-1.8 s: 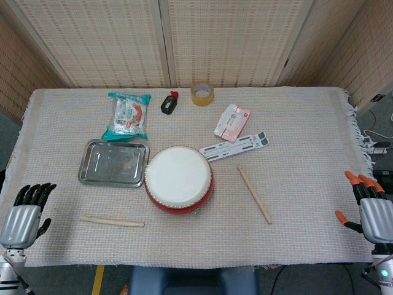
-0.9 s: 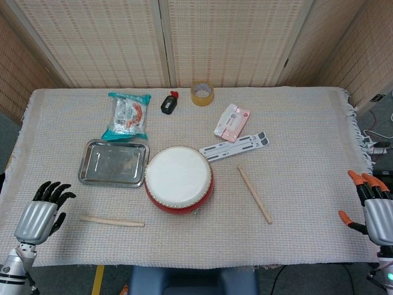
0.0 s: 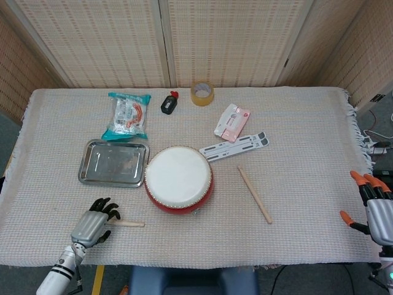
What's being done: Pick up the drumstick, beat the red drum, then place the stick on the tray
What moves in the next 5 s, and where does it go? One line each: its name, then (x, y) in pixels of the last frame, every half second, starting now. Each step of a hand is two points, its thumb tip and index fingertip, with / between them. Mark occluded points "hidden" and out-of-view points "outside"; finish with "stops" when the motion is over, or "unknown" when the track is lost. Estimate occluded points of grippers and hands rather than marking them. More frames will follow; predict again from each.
wooden drumstick: (112, 222) (112, 222) (112, 222) (112, 222) (112, 222) (115, 217) (116, 212) (111, 208) (108, 206) (103, 209) (105, 214)
left robot hand: (110, 231)/(119, 218) (119, 230)/(127, 219) (124, 229)/(128, 220) (127, 229)/(127, 220) (124, 227)/(127, 220) (123, 225)/(128, 220) (121, 218)/(124, 213) (114, 210)/(117, 203) (110, 207)/(118, 202) (107, 208)/(120, 206) (111, 212)/(122, 214)

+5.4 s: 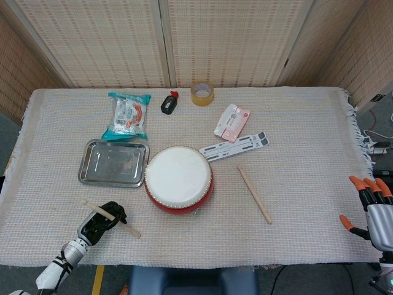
wooden drumstick: (112, 218) (117, 223) (117, 224) (118, 230) (121, 235) (121, 242) (122, 245) (125, 247) (127, 243) (126, 231) (119, 207)
left robot hand: (119, 217)/(126, 222) (124, 222)/(129, 231) (125, 221)/(125, 225) (130, 227)/(124, 231) (134, 236)/(128, 239) (137, 242)/(132, 245) (142, 244)/(135, 249) (147, 247)/(135, 251) (148, 245)/(133, 250) (143, 235)/(130, 241) (128, 207)/(121, 210)

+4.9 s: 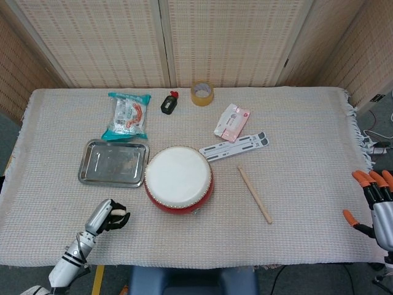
wooden drumstick: (117, 213) (126, 183) (133, 174) (135, 170) (136, 164) (138, 163) (137, 162) (136, 164) (135, 164) (138, 162) (136, 166)
left robot hand: (130, 213)/(120, 218) (123, 183)/(121, 179) (127, 173)/(127, 168) (127, 173)/(129, 166) (127, 170)/(131, 162) (129, 170)/(132, 161) (128, 168)/(131, 159) (127, 168)/(130, 161) (127, 169)/(130, 162) (128, 167)/(131, 159) (127, 170)/(130, 163)

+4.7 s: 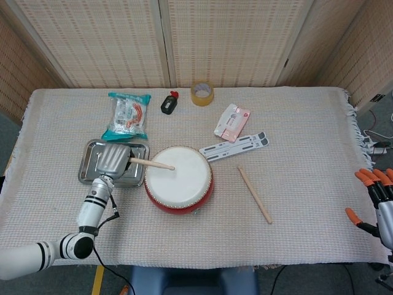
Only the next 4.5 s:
wooden drumstick: (139, 161) (134, 169) (120, 156) (112, 150) (116, 153) (122, 154) (122, 154) (125, 157) (122, 169) (121, 168)
left robot hand: (128, 166)/(131, 159) (127, 172)/(129, 166) (110, 161)/(112, 154) (101, 156)/(102, 148) (105, 159)/(107, 150) (111, 159)/(115, 146) (112, 159)/(119, 130) (113, 160)/(119, 128) (87, 159)/(88, 132) (55, 198)/(58, 171)
right robot hand: (346, 209)/(356, 173) (348, 210)/(357, 174) (348, 208)/(357, 173) (348, 207)/(358, 171) (349, 205)/(358, 170) (350, 206)/(360, 170) (351, 208)/(361, 172) (352, 210)/(363, 173) (349, 211)/(356, 178) (343, 218)/(350, 181)

